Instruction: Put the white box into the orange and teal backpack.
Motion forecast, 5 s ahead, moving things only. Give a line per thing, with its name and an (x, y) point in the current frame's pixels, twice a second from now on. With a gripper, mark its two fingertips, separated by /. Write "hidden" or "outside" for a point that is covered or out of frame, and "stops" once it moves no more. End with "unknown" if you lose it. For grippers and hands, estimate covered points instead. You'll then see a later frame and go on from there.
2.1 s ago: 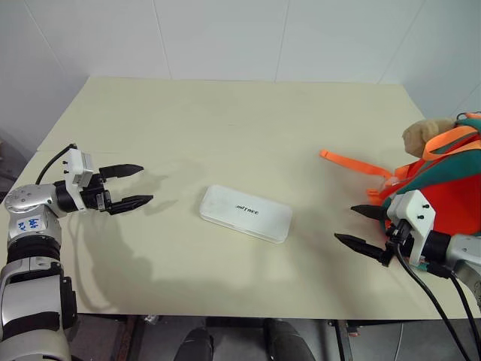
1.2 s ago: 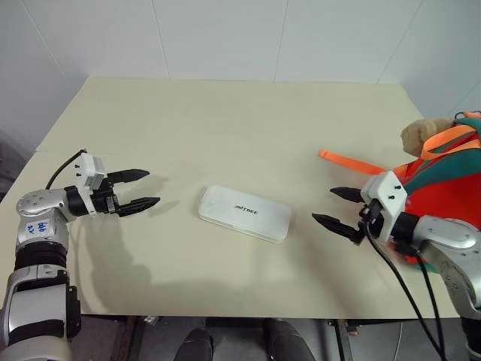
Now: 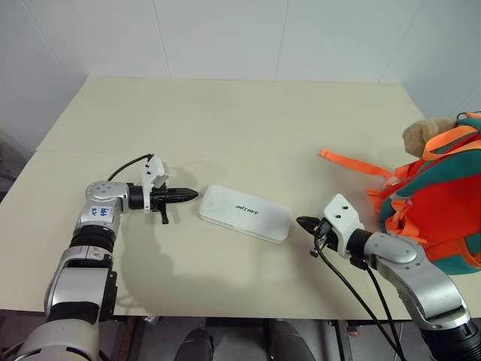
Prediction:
white box: (245, 214) (244, 215) (243, 217) (243, 224) (243, 230) (243, 230) (243, 230) (243, 230) (243, 230) (243, 229) (241, 225)
left gripper: (197, 193)/(198, 195) (197, 199)/(198, 201) (196, 207)/(198, 210) (196, 219)/(197, 221) (195, 228)/(196, 230) (195, 228)/(197, 230) (179, 211)/(186, 226) (175, 203)/(187, 222) (184, 220)/(195, 229) (198, 223)/(212, 229) (212, 220)/(220, 221)
right gripper: (298, 218)/(296, 220) (295, 220)/(293, 223) (291, 223)/(290, 225) (291, 227)/(290, 229) (292, 231)/(291, 233) (295, 229)/(294, 232) (319, 210)/(307, 232) (304, 203)/(290, 227) (302, 202)/(289, 226) stops

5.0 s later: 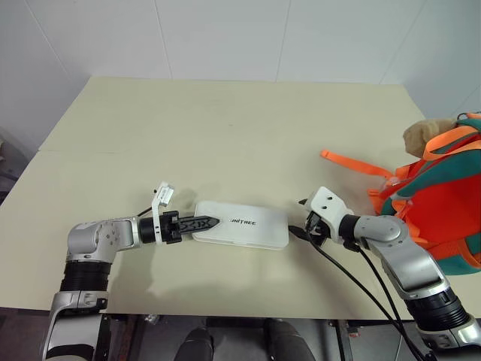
white box: (241, 225) (241, 224) (245, 221) (244, 213) (245, 204) (247, 197) (243, 197) (240, 196) (239, 198) (238, 200) (233, 202)
left gripper: (212, 220)/(220, 221) (211, 217)/(219, 218) (213, 213)/(220, 214) (211, 205)/(219, 205) (211, 199)/(218, 198) (211, 193)/(218, 192) (208, 194)/(214, 192) (205, 195)/(211, 193) (204, 196)/(210, 194) (202, 197)/(209, 197) (198, 199)/(204, 198)
right gripper: (298, 202)/(287, 226) (298, 202)/(288, 226) (302, 202)/(291, 226) (343, 196)/(320, 214) (394, 192)/(355, 201) (436, 188)/(389, 190) (434, 186)/(389, 189) (433, 185)/(390, 188) (430, 172)/(393, 173) (426, 156)/(396, 155) (416, 152)/(404, 153)

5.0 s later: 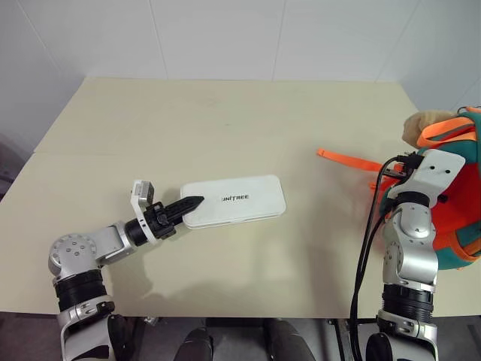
white box: (233, 202) (216, 190) (209, 184) (196, 178) (181, 168) (164, 149) (157, 141) (178, 145) (180, 135) (168, 122) (194, 136)
orange and teal backpack: (446, 191) (432, 185) (405, 174) (372, 171) (337, 177) (323, 189) (320, 182) (321, 181) stops
tan plush keychain: (426, 131) (398, 131) (350, 132) (306, 137) (263, 169) (266, 203) (273, 198) (269, 193) stops
left gripper: (198, 199)/(204, 198) (184, 187)/(189, 187) (178, 180)/(184, 179) (167, 175)/(172, 173) (149, 164)/(155, 163) (126, 148)/(133, 147) (110, 145)/(119, 144) (131, 145)/(140, 147) (135, 134)/(144, 139) (125, 120)/(133, 126) (150, 130)/(158, 138)
right gripper: (416, 152)/(404, 153) (378, 142)/(370, 142) (333, 140)/(325, 144) (300, 147)/(292, 153) (278, 188)/(273, 198) (298, 230)/(295, 240) (304, 224)/(302, 233) (297, 219)/(294, 228) (294, 217)/(290, 226) (294, 217)/(290, 226) (292, 213)/(289, 221)

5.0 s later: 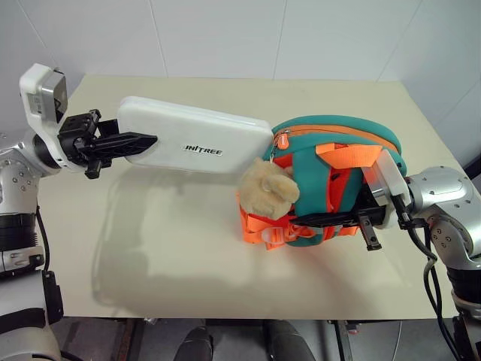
white box: (194, 136) (227, 152) (263, 165) (284, 172) hidden hidden hidden hidden hidden hidden hidden
orange and teal backpack: (321, 178) (322, 178) (319, 178) (319, 178) (316, 179) (310, 179) (300, 180) (295, 180) (294, 180) stops
tan plush keychain: (268, 190) (258, 186) (250, 185) (249, 186) (249, 186) (256, 196) (257, 192) (274, 196) (248, 202) (245, 199) (243, 196)
left gripper: (150, 130)/(158, 138) (190, 139)/(196, 151) (230, 149)/(234, 163) (260, 156)/(264, 169) (289, 170)/(292, 182) (291, 165)/(286, 197) (268, 157)/(264, 193) (244, 146)/(243, 185) (224, 139)/(236, 177) (239, 166)/(257, 202) (232, 177)/(254, 211)
right gripper: (292, 213)/(289, 221) (291, 211)/(288, 219) (285, 212)/(282, 221) (282, 213)/(279, 221) (280, 211)/(277, 218) (277, 211)/(274, 218) (274, 211)/(271, 219) (275, 213)/(272, 220) (273, 212)/(270, 220) (269, 210)/(266, 217) (267, 208)/(263, 215)

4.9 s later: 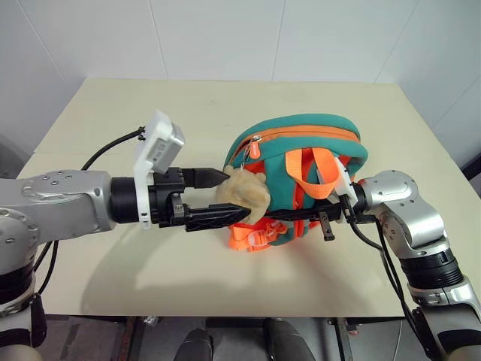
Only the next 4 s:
orange and teal backpack: (292, 178) (290, 178) (290, 178) (282, 177) (274, 176) (271, 178) (274, 178) (279, 178) (288, 181)
tan plush keychain: (243, 196) (243, 196) (241, 195) (210, 199) (179, 204) (175, 216) (189, 229) (201, 214) (204, 218)
left gripper: (230, 177)/(252, 211) (239, 179)/(261, 211) (232, 180)/(245, 189) (202, 183)/(213, 193) (172, 186)/(180, 198) (171, 199)/(177, 211) (186, 213)/(192, 224) (192, 198)/(196, 214) (170, 188)/(180, 211)
right gripper: (267, 208)/(264, 214) (265, 208)/(262, 215) (265, 208)/(262, 215) (264, 210)/(262, 216) (263, 211)/(262, 218) (262, 213)/(261, 220) (262, 211)/(260, 217) (269, 202)/(270, 229) (310, 193)/(307, 229)

